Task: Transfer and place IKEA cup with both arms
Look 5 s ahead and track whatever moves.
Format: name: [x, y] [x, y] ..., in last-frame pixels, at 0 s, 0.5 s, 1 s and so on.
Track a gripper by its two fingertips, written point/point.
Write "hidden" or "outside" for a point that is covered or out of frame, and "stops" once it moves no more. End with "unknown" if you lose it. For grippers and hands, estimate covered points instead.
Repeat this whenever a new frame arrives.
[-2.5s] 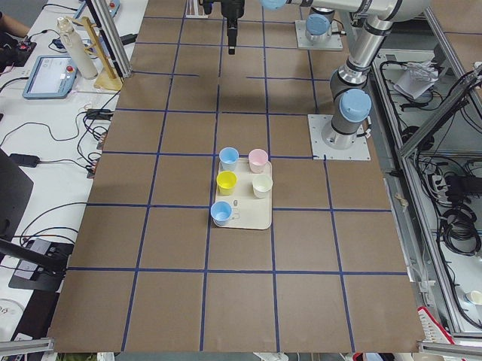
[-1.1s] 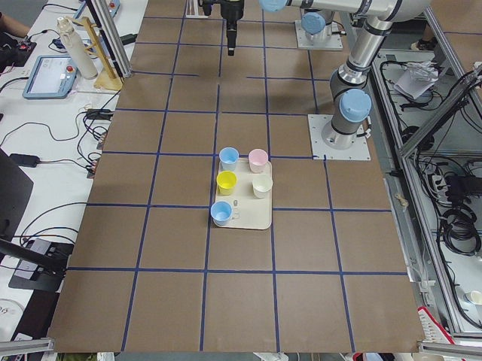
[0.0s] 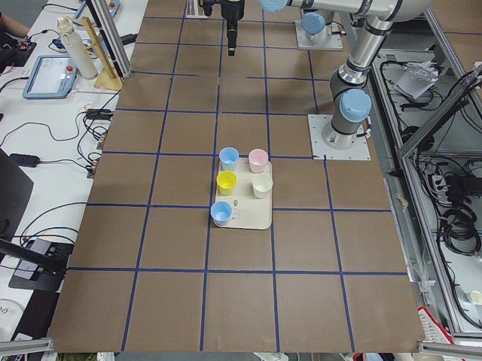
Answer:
robot's left gripper: [231, 56]/[231, 42] [231, 56]/[231, 42] [231, 56]/[231, 42] [231, 56]/[231, 42] [231, 56]/[231, 42] [231, 56]/[231, 42] [231, 57]/[231, 43] [231, 56]/[232, 41] [236, 68]/[238, 49] [243, 95]/[246, 70] [240, 102]/[242, 78]
robot's right gripper: outside outside outside outside outside outside outside outside outside outside/[236, 3] outside/[239, 6]

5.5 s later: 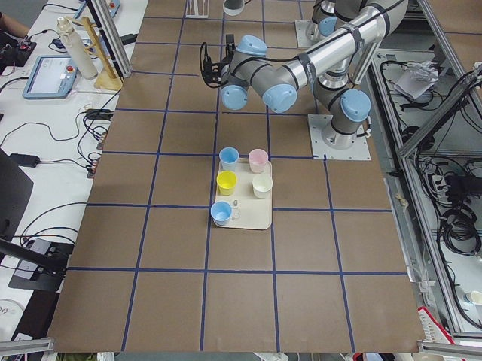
grey cup: [233, 6] [233, 6] [232, 6] [233, 7] [233, 8] [233, 8] [233, 8] [233, 8] [233, 8] [236, 14] [239, 25]
robot's left gripper: [231, 62]/[230, 39] [231, 39]/[228, 16] [233, 31]/[230, 8] [237, 28]/[235, 6] [239, 26]/[237, 6] [236, 24]/[234, 8] [235, 18]/[234, 9] [234, 13]/[234, 12] [234, 13]/[234, 12] [234, 12]/[234, 12] [242, 38]/[242, 37]
robot's right gripper: outside/[237, 5] outside/[236, 6] outside/[236, 7] outside/[237, 9] outside/[237, 10] outside/[237, 10] outside/[237, 10] outside/[237, 10] outside/[236, 8] outside outside

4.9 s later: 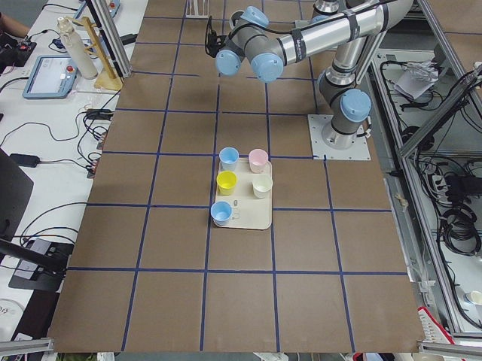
grey cup: [238, 20] [243, 61] [249, 102] [254, 143] [252, 169] [251, 194] [253, 207] [258, 210] stops
robot's left gripper: [241, 31]/[241, 30] [241, 79]/[242, 79] [242, 120]/[242, 119] [250, 155]/[250, 154] [245, 195]/[245, 194] [244, 215]/[244, 214] [249, 216]/[250, 215] [254, 218]/[255, 217] [255, 219]/[256, 218] [250, 224]/[255, 213] [216, 187]/[228, 168]

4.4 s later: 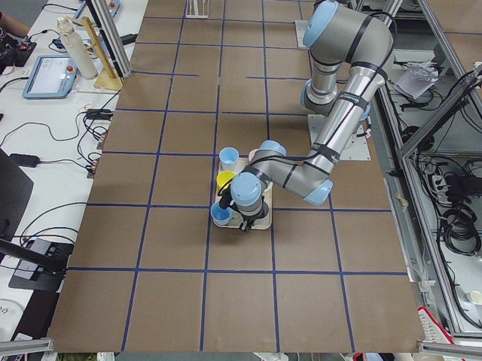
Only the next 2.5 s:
robot's left gripper: [252, 223]/[256, 216] [224, 203]/[235, 185] [212, 122]/[220, 102] [228, 62]/[230, 45] [232, 48]/[232, 33] [234, 48]/[233, 33]

